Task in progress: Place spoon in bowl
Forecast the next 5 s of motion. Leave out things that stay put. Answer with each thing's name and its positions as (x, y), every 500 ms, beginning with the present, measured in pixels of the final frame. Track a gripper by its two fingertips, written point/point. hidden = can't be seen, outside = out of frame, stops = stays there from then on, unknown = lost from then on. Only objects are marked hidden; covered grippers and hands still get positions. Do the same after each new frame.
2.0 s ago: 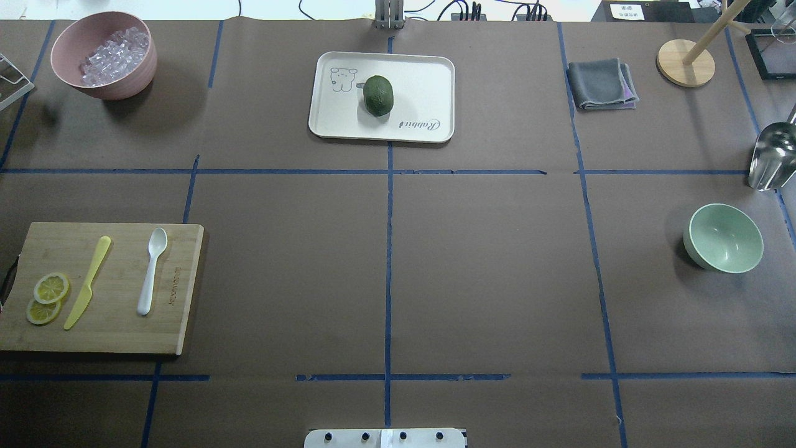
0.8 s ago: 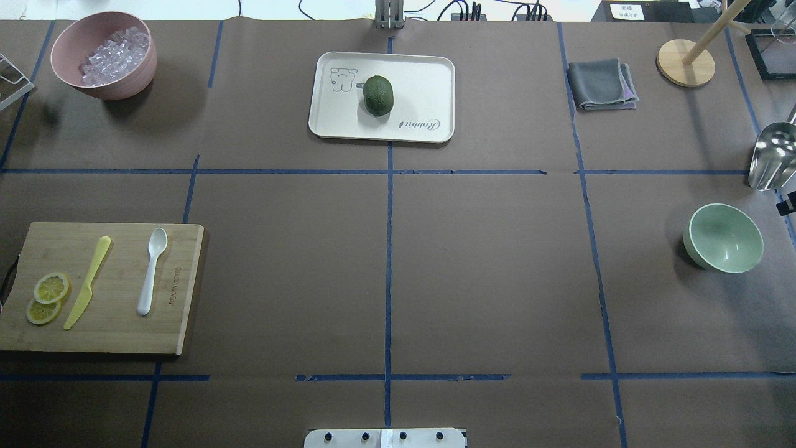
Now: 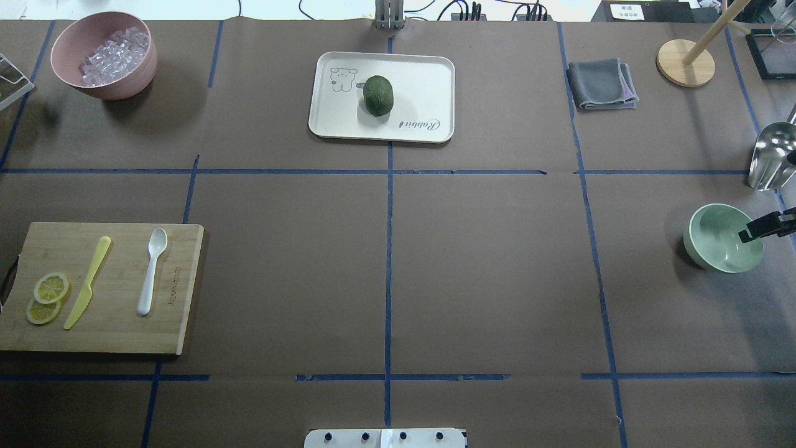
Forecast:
green bowl: (723, 238) (717, 232) (691, 212) (625, 180) (530, 170) (394, 217) (390, 228) (389, 237) stops
robot's right gripper: (737, 239)/(772, 233) (741, 234)/(749, 233) (717, 208)/(718, 208) (606, 175)/(608, 175) (496, 193)/(498, 193) (429, 227)/(431, 227) (420, 244)/(422, 245) (419, 252)/(421, 253) (404, 240)/(430, 248) (461, 180)/(508, 192) (589, 147)/(635, 148)

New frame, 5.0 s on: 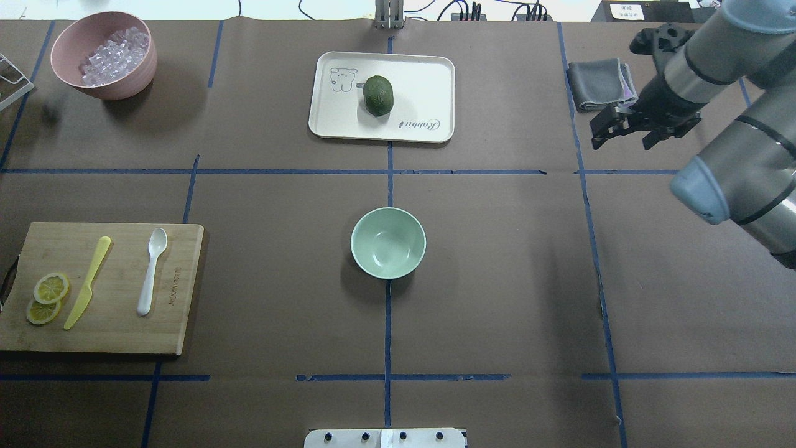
white plastic spoon: (152, 269) (152, 269) (152, 269) (152, 269) (152, 269) (152, 269) (152, 269) (155, 267) (165, 261) (193, 247) (266, 240)
robot's left gripper: outside outside outside (45, 202)/(93, 211) (92, 245)/(140, 253) (110, 264)/(154, 272) (131, 268)/(159, 274) (138, 270)/(154, 274) (143, 271)/(152, 273) (186, 250)/(194, 252) (256, 242)/(264, 245)
robot's right gripper: (593, 147)/(640, 147) (744, 162)/(789, 151) outside outside outside outside stops

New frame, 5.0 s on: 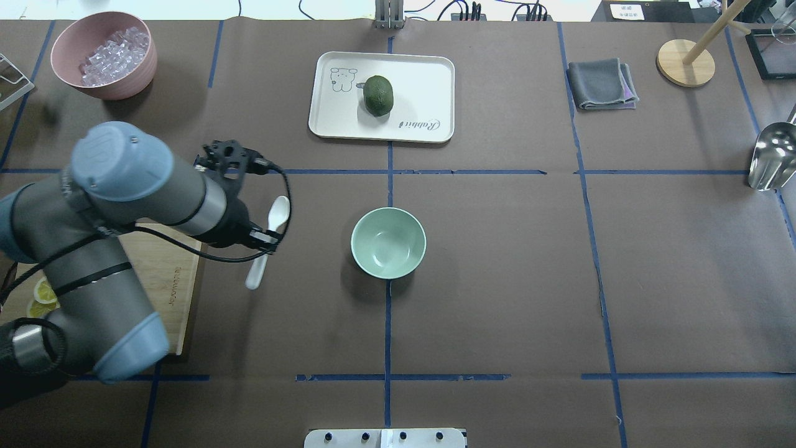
white plastic spoon: (269, 240) (353, 244) (389, 241) (385, 249) (383, 256) stops
robot's left gripper: (259, 243)/(267, 246) (340, 249)/(349, 252) (381, 243)/(390, 245) (375, 251)/(384, 253) (361, 249)/(396, 259) (325, 229)/(371, 240) (241, 190)/(285, 206) (80, 152)/(125, 170) outside outside outside

